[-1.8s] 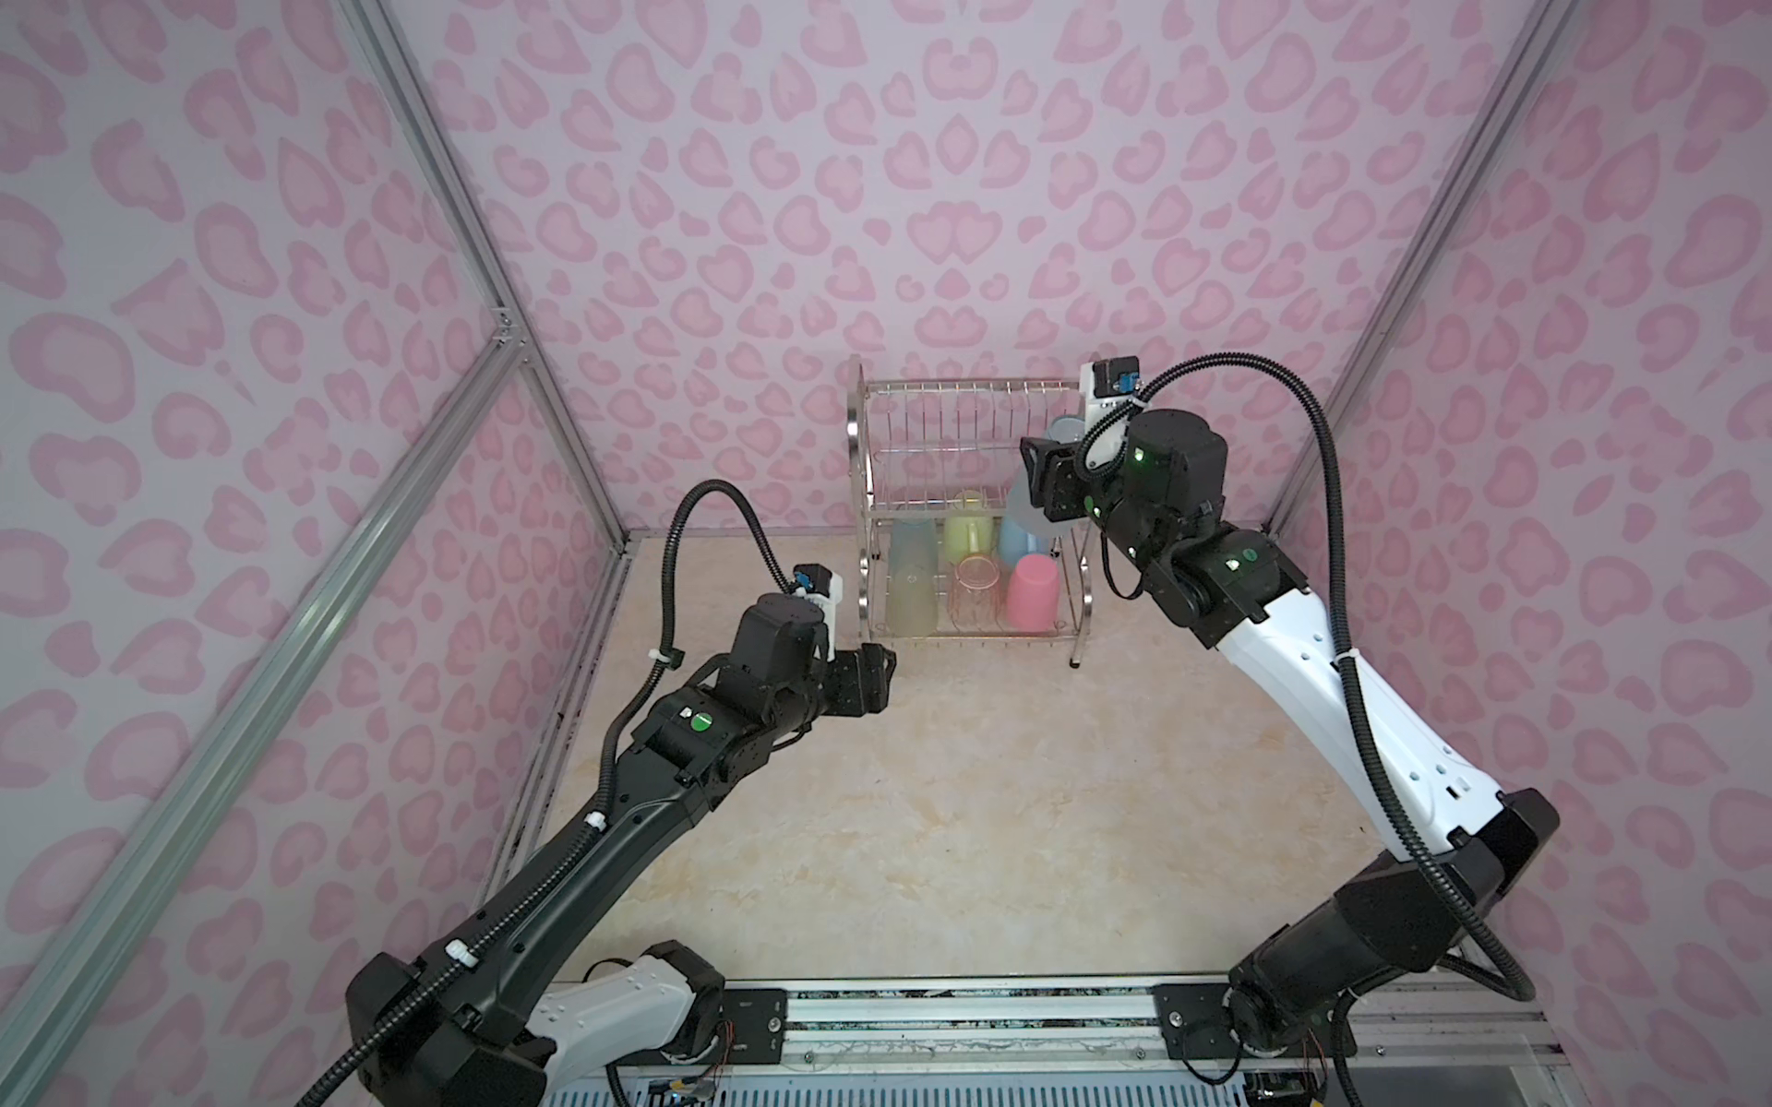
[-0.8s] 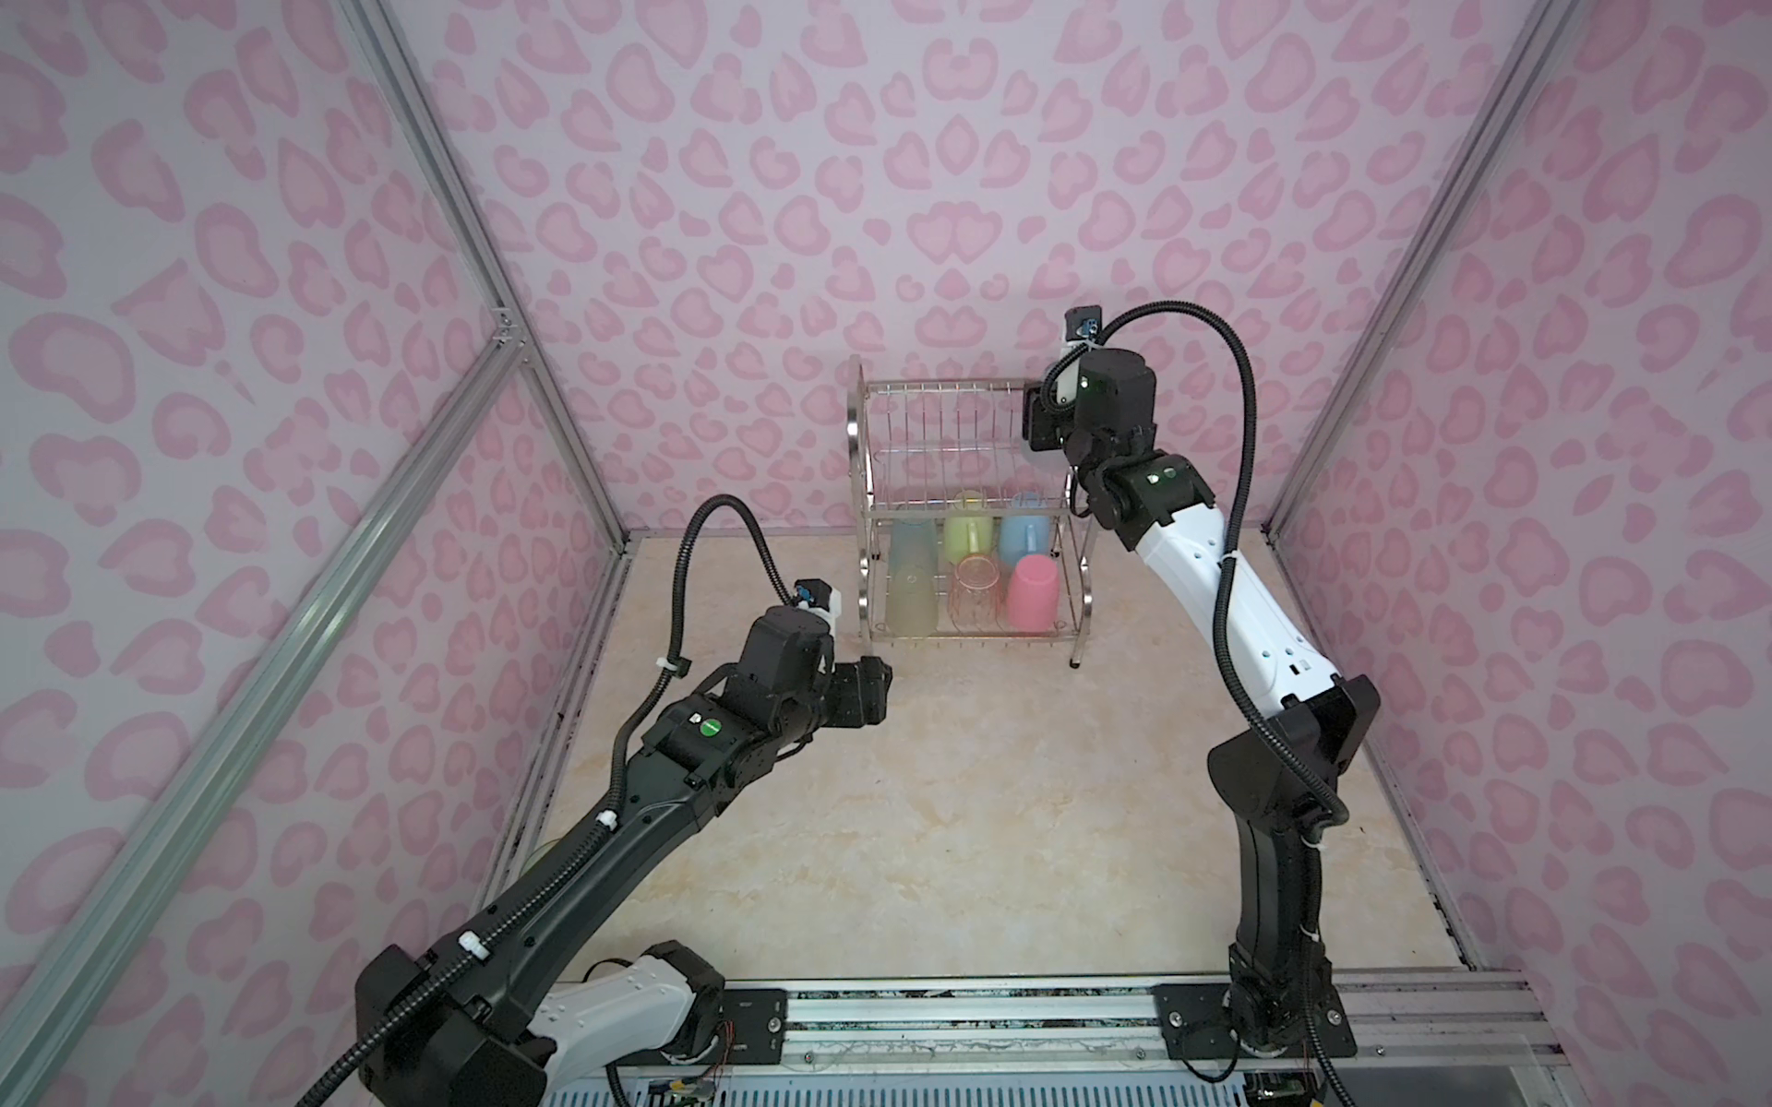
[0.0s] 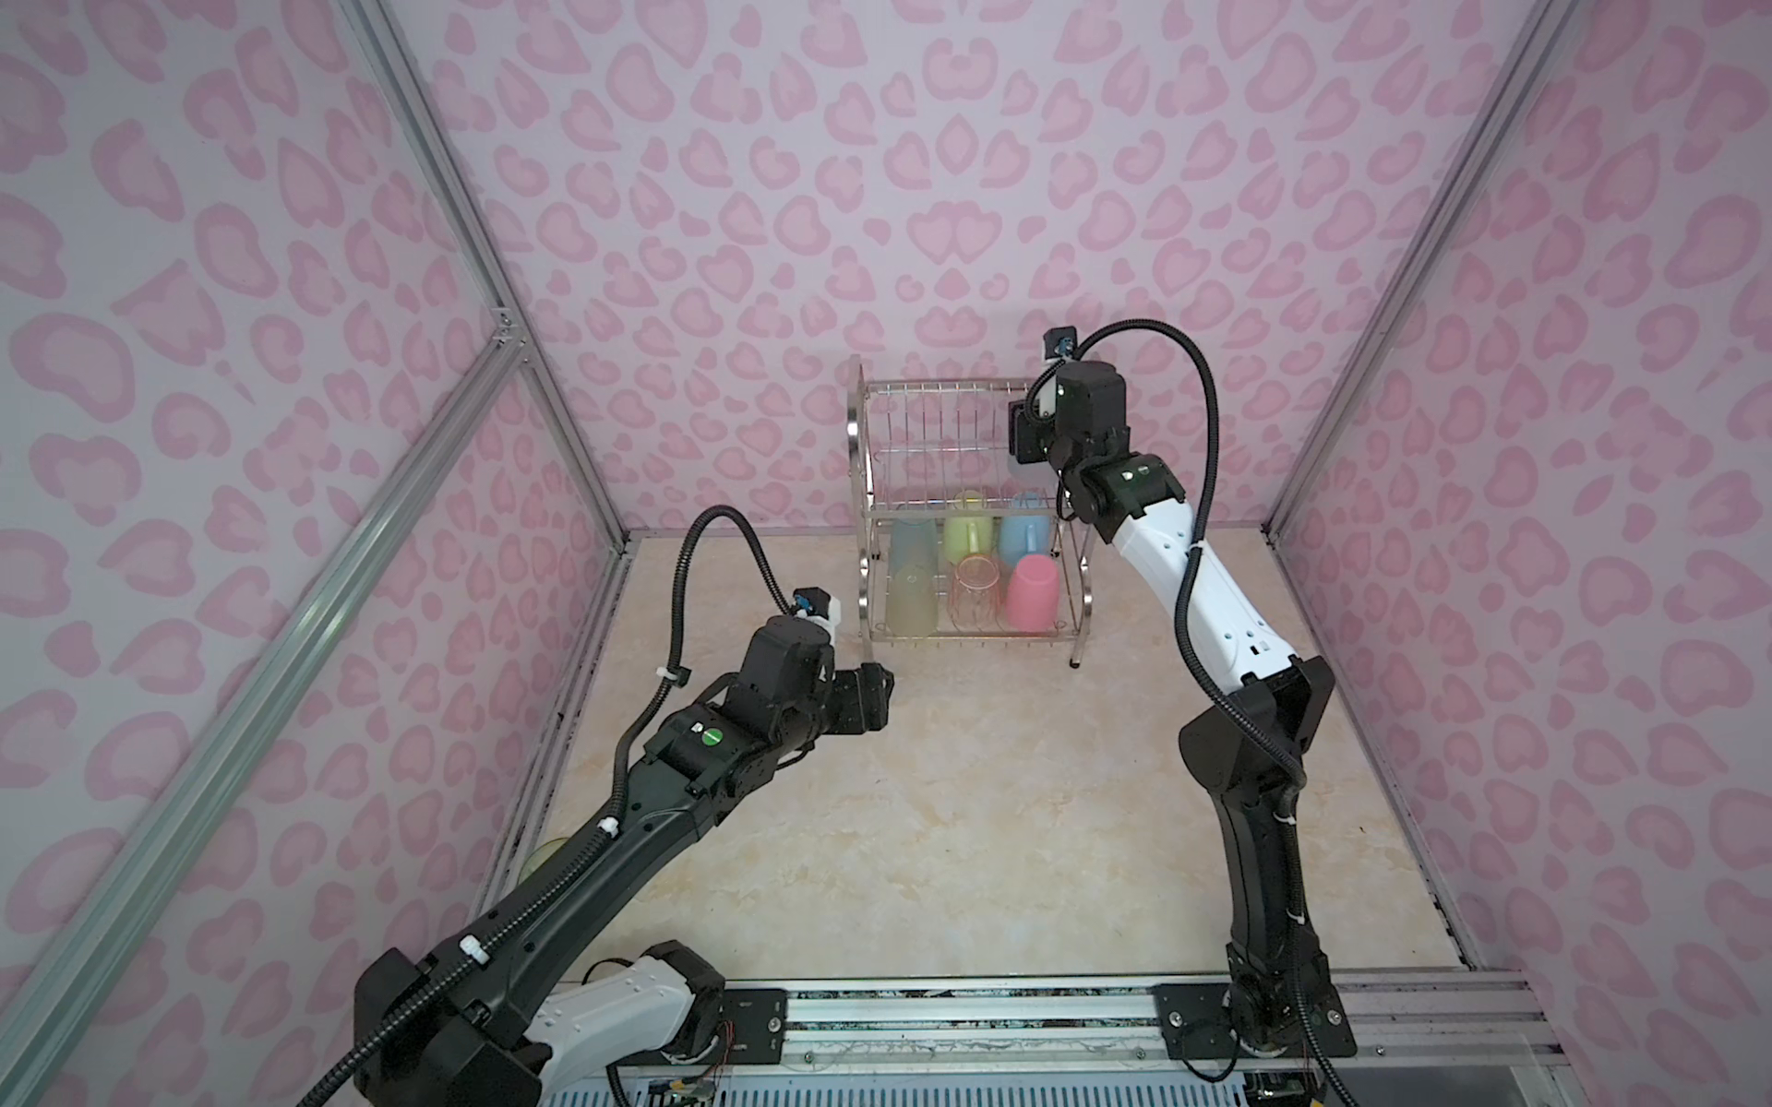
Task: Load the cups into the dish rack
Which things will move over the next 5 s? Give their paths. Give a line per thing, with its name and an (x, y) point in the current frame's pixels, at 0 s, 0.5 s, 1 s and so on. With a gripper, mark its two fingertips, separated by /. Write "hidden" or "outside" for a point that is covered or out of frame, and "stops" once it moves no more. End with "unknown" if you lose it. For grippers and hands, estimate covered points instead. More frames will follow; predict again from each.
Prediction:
robot's left gripper: (835, 680)/(892, 679) (833, 682)/(891, 681) (819, 677)/(886, 675) (798, 676)/(871, 673) (731, 688)/(804, 676) (655, 752)/(717, 717) (608, 803)/(661, 755) (569, 848)/(609, 791) (572, 885)/(600, 833) (584, 873)/(598, 845) (590, 861)/(594, 854)
robot's right gripper: (1016, 406)/(1064, 400) (1007, 415)/(1064, 407) (1003, 381)/(1073, 371) (1037, 370)/(1118, 358) (1037, 446)/(1119, 426) (951, 560)/(1017, 528) (876, 655)/(930, 616) (840, 724)/(888, 678) (840, 737)/(886, 691) stops

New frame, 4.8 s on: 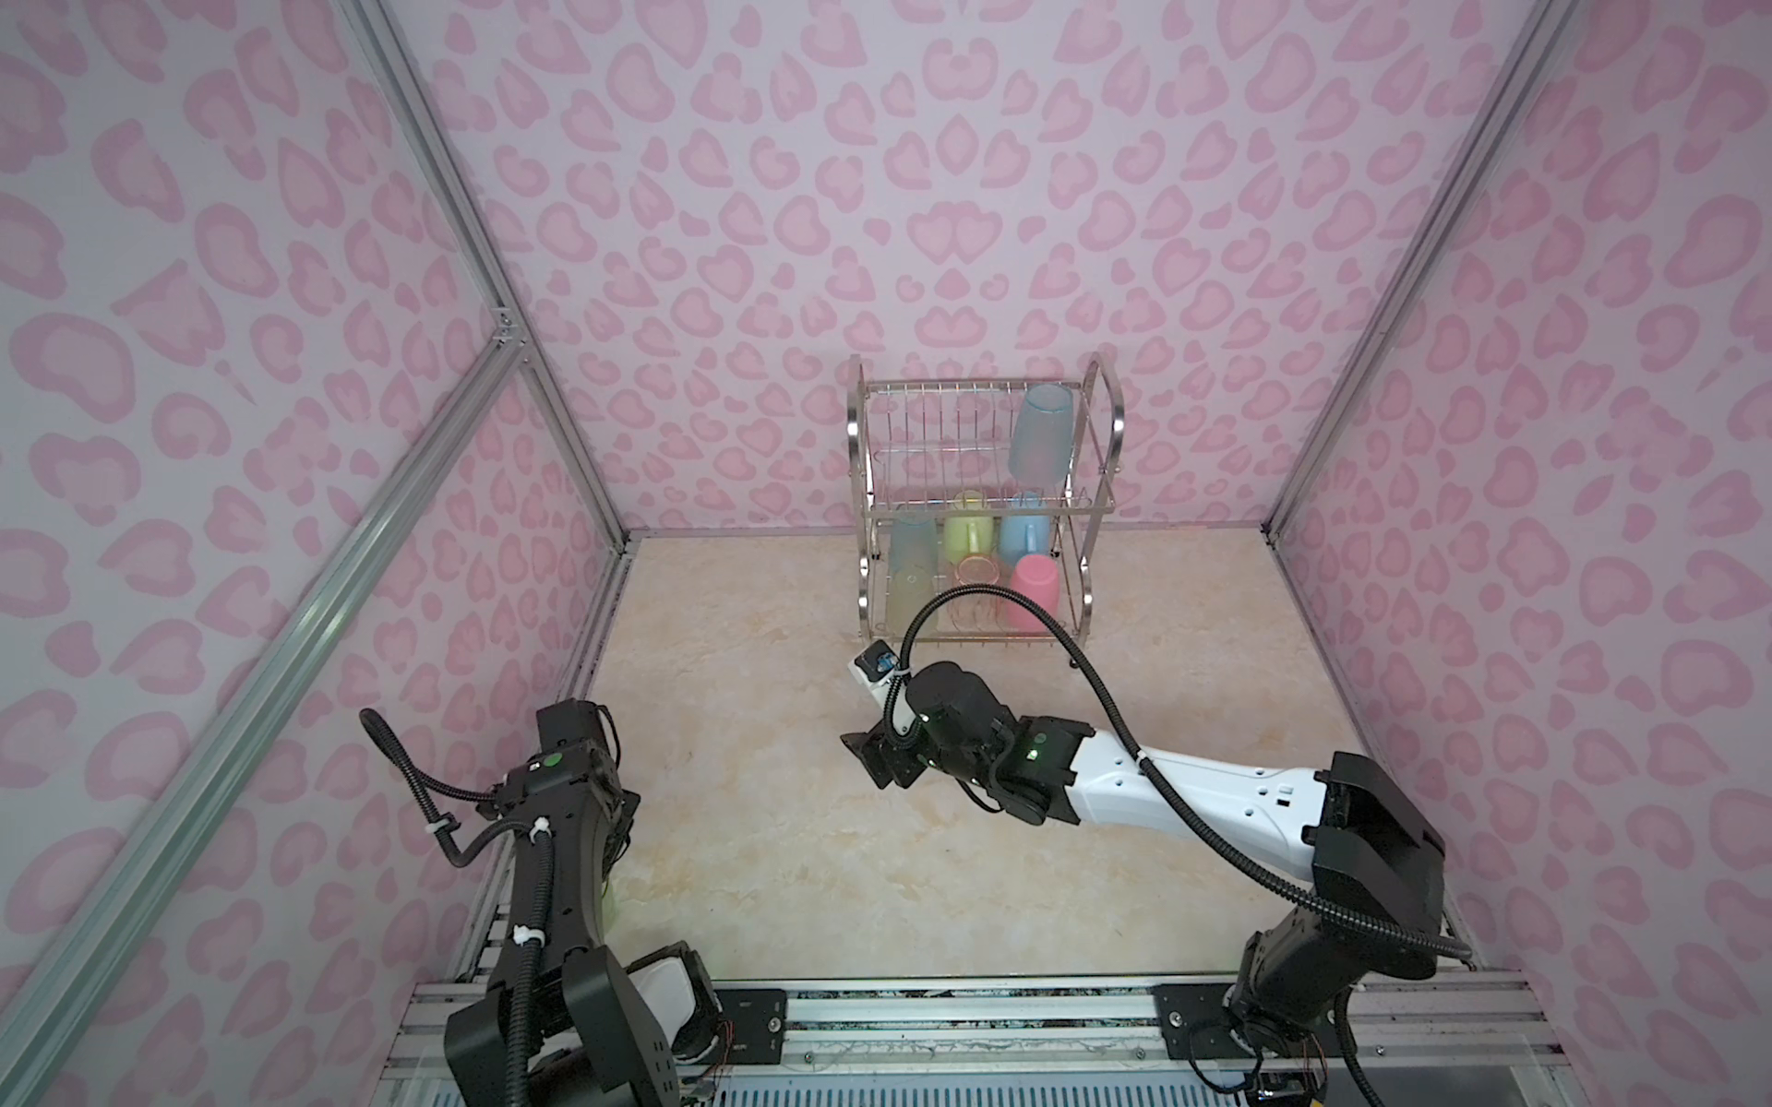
tall translucent green cup: (584, 888) (587, 888) (601, 875) hidden (764, 706) (791, 686) (830, 657) (870, 627) (889, 614) (897, 609) (908, 604)
robot's left gripper: (588, 865)/(596, 850) (588, 861)/(591, 856) (601, 845)/(604, 840) (650, 770)/(653, 766) (756, 703)/(760, 701) (801, 685)/(804, 685) (840, 665)/(843, 666) (873, 641)/(875, 642) (889, 625)/(891, 627) (897, 620)/(899, 621) (886, 614)/(905, 621)
robot's right gripper: (844, 738)/(891, 693) (847, 737)/(894, 693) (854, 729)/(901, 686) (868, 712)/(918, 676) (901, 686)/(955, 663) (910, 663)/(962, 655) (919, 614)/(952, 638) (914, 588)/(928, 628) (908, 577)/(916, 622) (909, 571)/(916, 610) (921, 573)/(932, 608)

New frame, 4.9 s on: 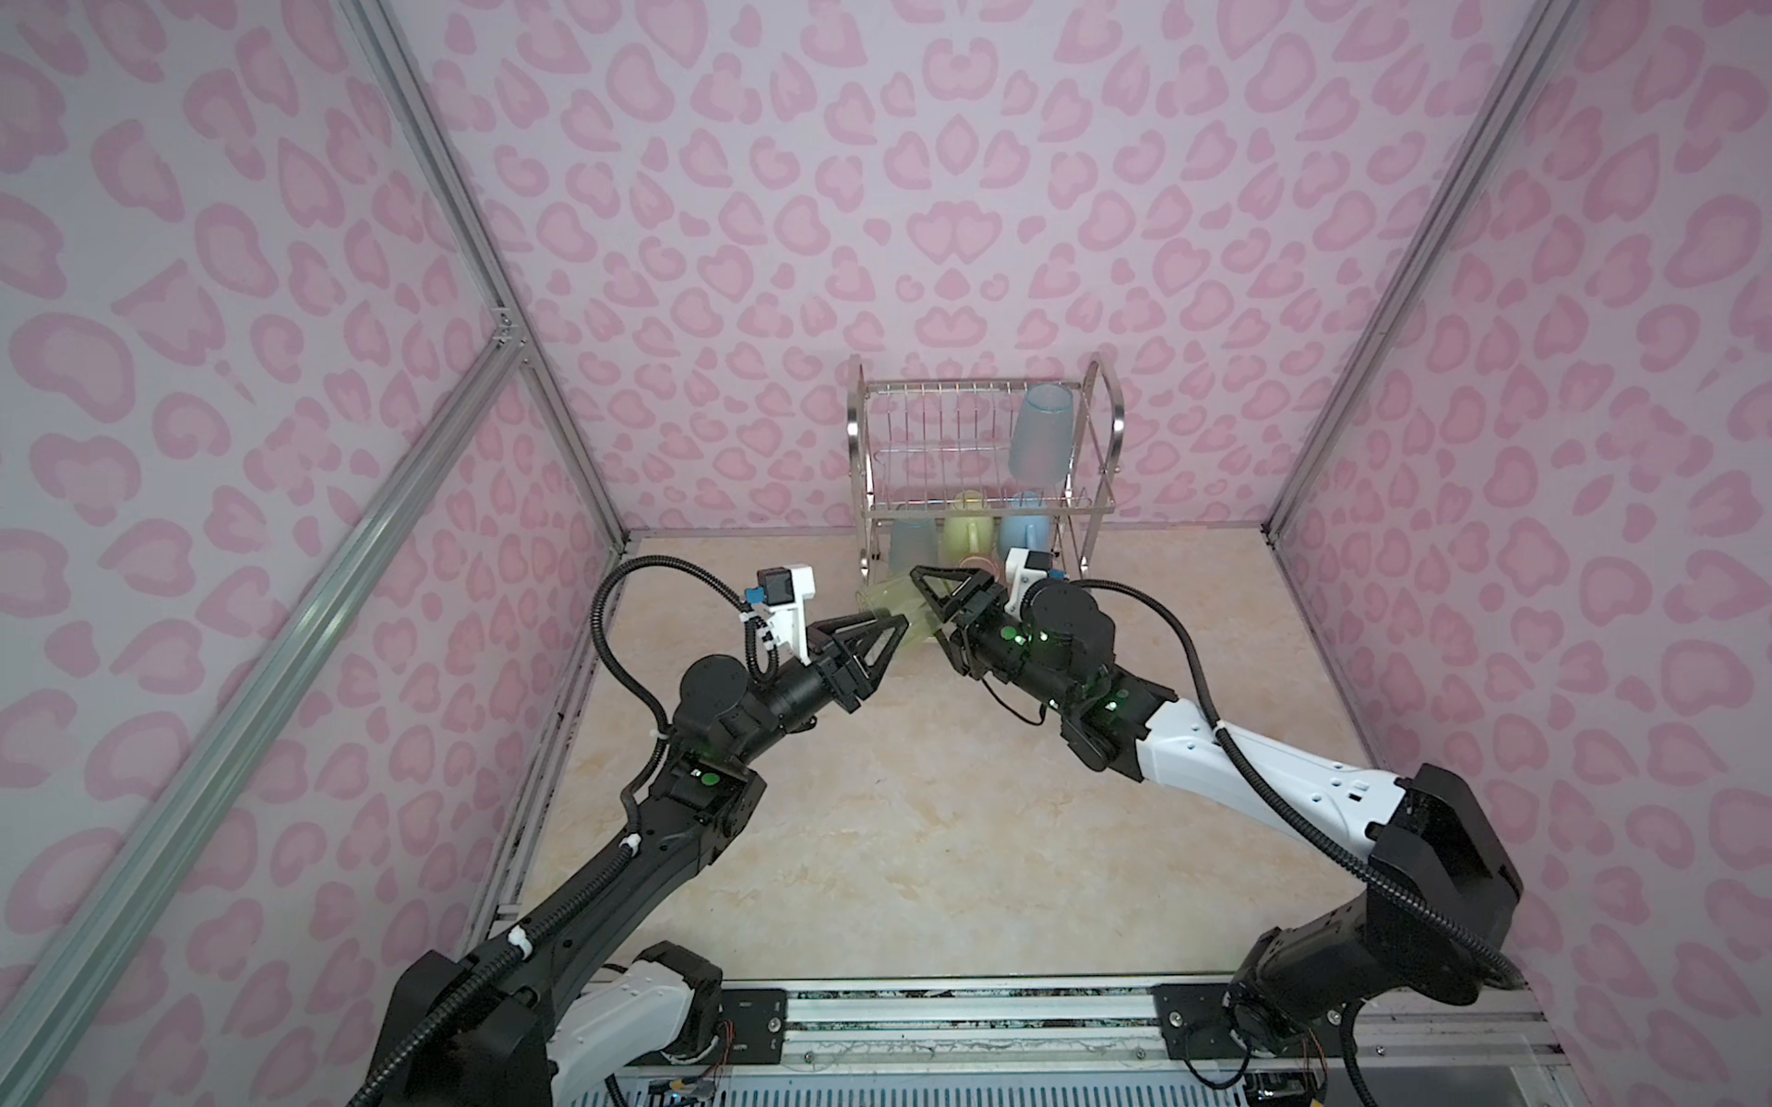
tall translucent green cup: (903, 606) (924, 598) (955, 563) (974, 511) (971, 484) (967, 457) stops
robot's left gripper: (889, 614)/(905, 621) (878, 615)/(907, 623) (860, 617)/(903, 623) (842, 627)/(895, 628) (839, 646)/(898, 647) stops
robot's right gripper: (916, 573)/(926, 608) (933, 567)/(951, 596) (941, 548)/(979, 561) (945, 482)/(1004, 480) (951, 425)/(1013, 416) (933, 410)/(989, 398) (925, 411)/(978, 401) (932, 424)/(982, 416) (938, 423)/(987, 416) (929, 422)/(992, 412) (935, 379)/(1011, 365)

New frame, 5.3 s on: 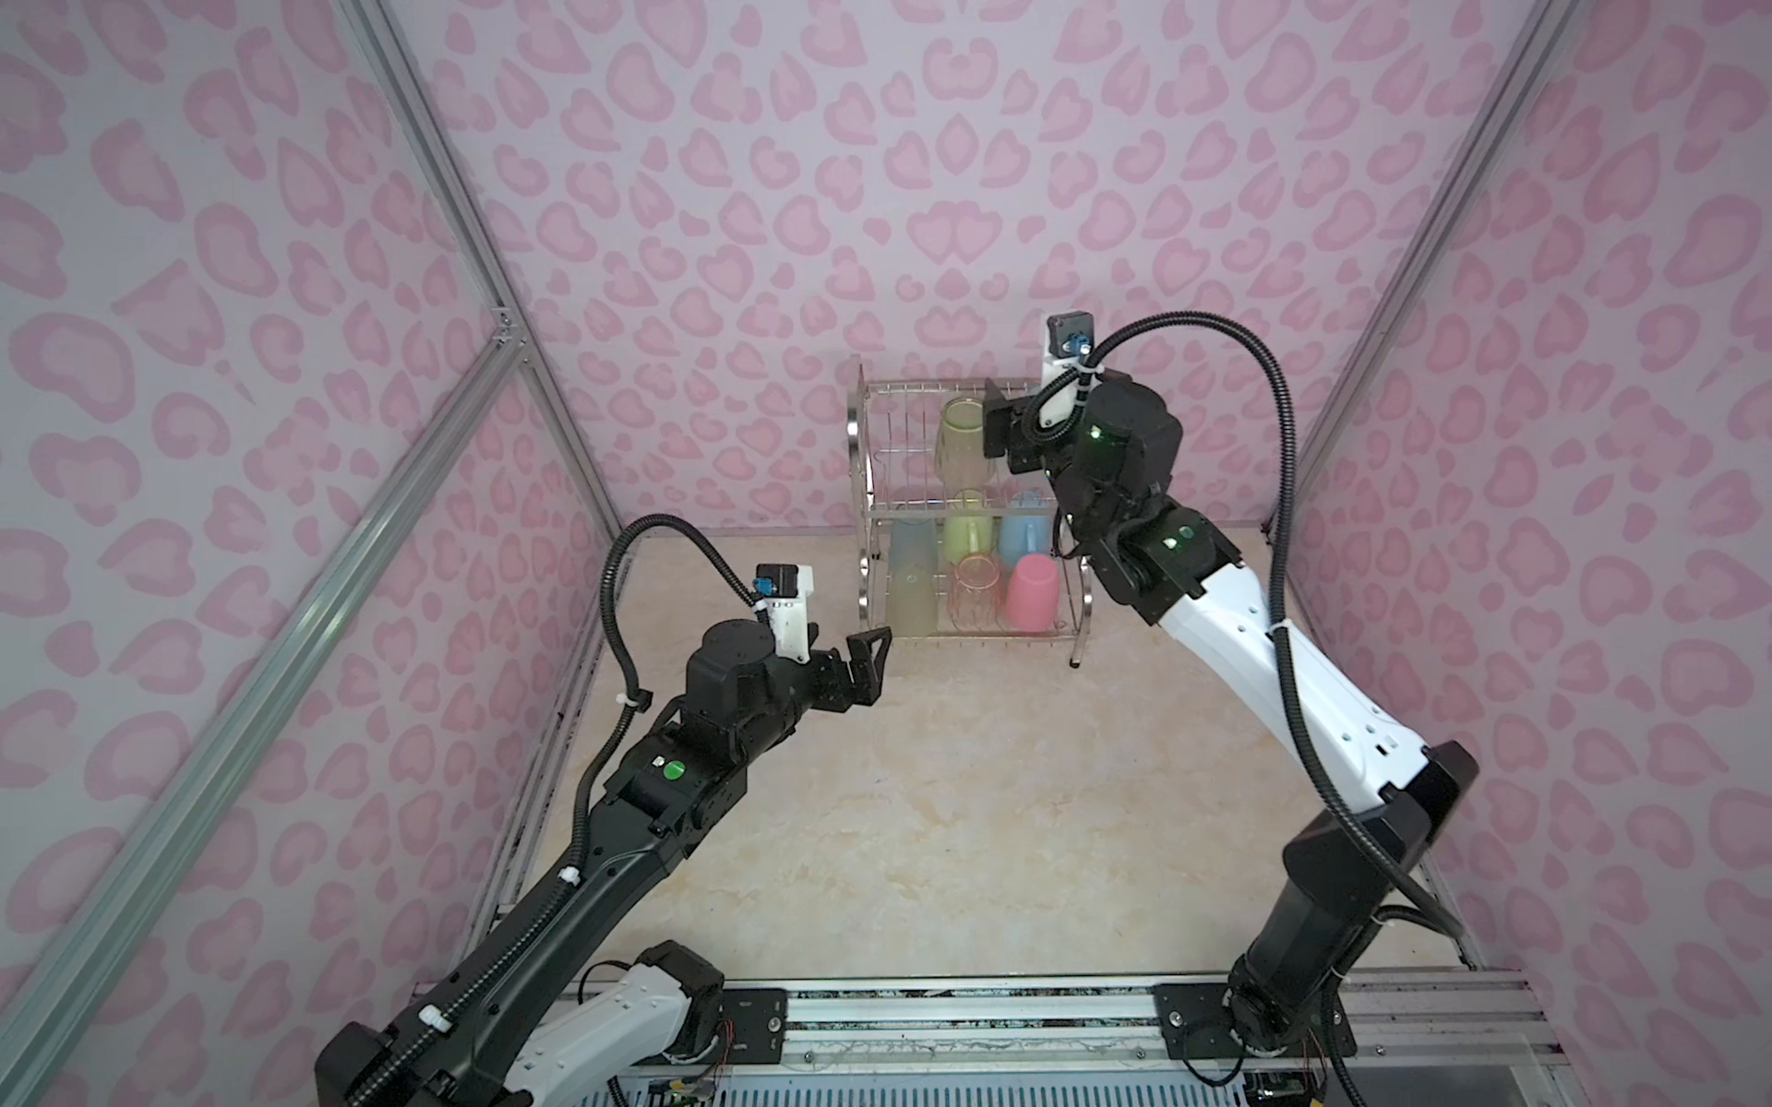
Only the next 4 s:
robot's left gripper: (819, 627)/(888, 632) (664, 603)/(742, 579) (589, 729)/(646, 672) (545, 784)/(593, 718) (567, 759)/(622, 703) (650, 692)/(718, 670) (676, 686)/(744, 677) stops
robot's right gripper: (991, 383)/(1079, 366) (1251, 501)/(1352, 520) (1252, 668)/(1331, 702) (1229, 694)/(1302, 726) (1220, 684)/(1294, 713) (1185, 694)/(1258, 710) (1187, 669)/(1261, 685) stops

